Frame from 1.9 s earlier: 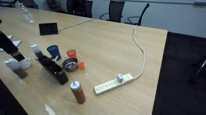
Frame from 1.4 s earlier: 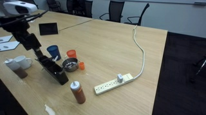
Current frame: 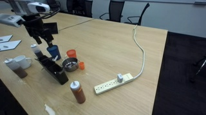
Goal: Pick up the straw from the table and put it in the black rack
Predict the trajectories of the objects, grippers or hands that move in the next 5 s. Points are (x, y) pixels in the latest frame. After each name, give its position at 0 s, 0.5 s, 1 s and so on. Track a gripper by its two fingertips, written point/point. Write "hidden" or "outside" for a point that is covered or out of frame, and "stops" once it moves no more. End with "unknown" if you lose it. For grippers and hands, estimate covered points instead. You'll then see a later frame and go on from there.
gripper: (51, 47)/(41, 44) (64, 45)/(54, 44) (68, 40)/(58, 40) (65, 44)/(56, 44) (69, 44)/(59, 45) (69, 33)/(59, 34) (67, 32)/(57, 32) (71, 43)/(61, 43) (70, 50)/(61, 49) (70, 55)/(62, 54) (70, 56)/(62, 55)

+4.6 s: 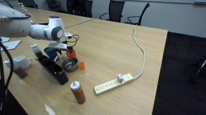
clear straw: (70, 53) (70, 53) (70, 53) (70, 52) (69, 42) (68, 30) (67, 19) (65, 12) (56, 19) (38, 31) (25, 42)
gripper: (70, 55)/(61, 54) (70, 56)/(63, 55) (69, 55)/(67, 55) (69, 55)/(67, 55) (68, 50)/(67, 50) (67, 35)/(66, 35) (67, 22)/(66, 22) (65, 15)/(64, 15) (49, 22)/(48, 23) (27, 33)/(25, 34) (6, 42)/(4, 43)

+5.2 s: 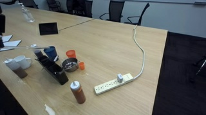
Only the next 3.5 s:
clear straw: (21, 48) (17, 57) (25, 66) (33, 67) (40, 68) (46, 68) (53, 69) (56, 69)
gripper: outside outside (12, 67)/(10, 68) (24, 68)/(21, 68) (31, 70)/(29, 70) (37, 69)/(35, 69) (47, 69)/(44, 69) (54, 66)/(46, 66)

